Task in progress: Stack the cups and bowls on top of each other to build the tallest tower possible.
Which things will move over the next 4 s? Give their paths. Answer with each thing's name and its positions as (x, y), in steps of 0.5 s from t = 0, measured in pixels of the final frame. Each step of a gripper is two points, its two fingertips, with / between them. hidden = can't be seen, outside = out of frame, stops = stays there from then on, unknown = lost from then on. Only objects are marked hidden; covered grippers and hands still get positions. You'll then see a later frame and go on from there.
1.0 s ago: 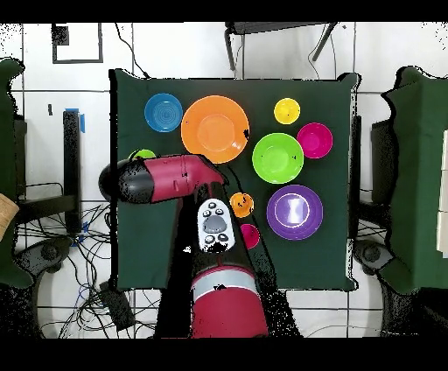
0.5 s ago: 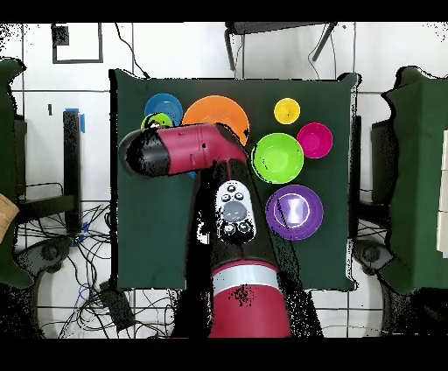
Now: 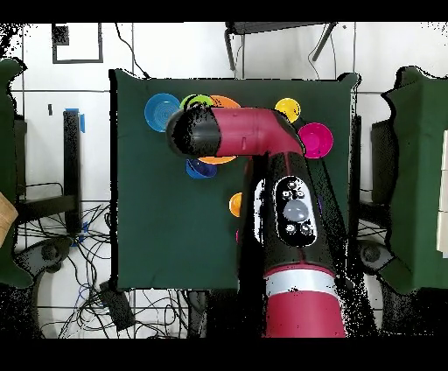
small green cup: (197, 111) (210, 115) (212, 123) (215, 131) (214, 137) (211, 143) (205, 150) (206, 152) (209, 154)
gripper: (212, 118)/(212, 118) (226, 122)/(226, 122) (226, 130)/(226, 130) (229, 136)/(229, 136) (230, 141)/(230, 141) (227, 147)/(227, 147) (216, 154)/(216, 154) (219, 156)/(219, 156) (222, 157)/(222, 157)

